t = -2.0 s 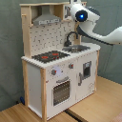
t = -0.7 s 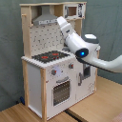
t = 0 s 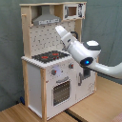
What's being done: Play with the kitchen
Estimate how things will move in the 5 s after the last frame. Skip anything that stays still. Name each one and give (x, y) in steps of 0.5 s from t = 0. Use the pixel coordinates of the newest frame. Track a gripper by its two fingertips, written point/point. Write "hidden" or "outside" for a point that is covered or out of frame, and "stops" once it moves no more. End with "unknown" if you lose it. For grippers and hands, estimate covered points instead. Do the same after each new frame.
gripper: (58, 28)/(63, 35) (57, 34)/(62, 40) (57, 41)/(63, 45) (59, 45)/(65, 48) (61, 49)/(67, 51) (63, 54)/(69, 55) (65, 61)/(70, 60) (67, 64)/(72, 64) (67, 67)/(72, 67) (68, 65)/(72, 67) (68, 63)/(72, 67)

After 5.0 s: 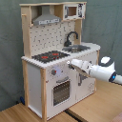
gripper: (68, 63)/(72, 67) (68, 62)/(72, 68) (68, 62)/(71, 69) (68, 63)/(70, 71) (68, 66)/(69, 75) (69, 68)/(69, 77) (69, 71)/(69, 80) (69, 73)/(69, 83) (66, 74)/(66, 83) (66, 76)/(66, 81) (67, 79)/(67, 79)

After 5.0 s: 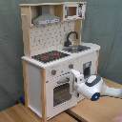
white toy oven door with window and gray handle: (63, 94) (65, 96) (66, 97) (67, 98) stops
gripper: (67, 79)/(67, 79) (69, 81)/(69, 81) (71, 83)/(71, 83) (71, 84)/(71, 84) (71, 79)/(70, 89) (69, 78)/(68, 88) (66, 76)/(66, 86) (65, 71)/(66, 81) (65, 67)/(67, 76) (65, 62)/(68, 71) (65, 59)/(70, 67)

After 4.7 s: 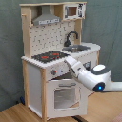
gripper: (65, 61)/(69, 69) (65, 58)/(70, 65) (66, 54)/(72, 61) (67, 52)/(74, 58) (69, 51)/(77, 58) (71, 52)/(79, 58) (73, 52)/(82, 58) (75, 54)/(84, 59) (76, 58)/(86, 62) (76, 64)/(87, 67) (76, 69)/(87, 71)

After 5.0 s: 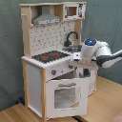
white toy oven door with window and gray handle: (67, 98) (67, 98) (67, 98) (67, 98) (67, 98) (67, 98) (67, 98) (68, 99) (68, 99) (68, 100) (68, 101)
gripper: (76, 69)/(87, 71) (76, 72)/(87, 73) (82, 73)/(82, 73) (82, 73)/(82, 73) (82, 76)/(82, 76) (81, 77)/(81, 77) (81, 81)/(81, 81) (82, 84)/(82, 84) (82, 85)/(82, 85) (80, 86)/(80, 86) (80, 87)/(80, 87)

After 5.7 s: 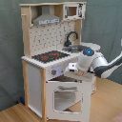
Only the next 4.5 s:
gripper: (75, 82)/(75, 82) (72, 80)/(78, 82) (69, 78)/(80, 81) (68, 74)/(79, 76) (69, 69)/(79, 71) (70, 63)/(80, 66) (71, 59)/(81, 61) (70, 56)/(81, 58) (70, 54)/(80, 55) (70, 51)/(80, 52)

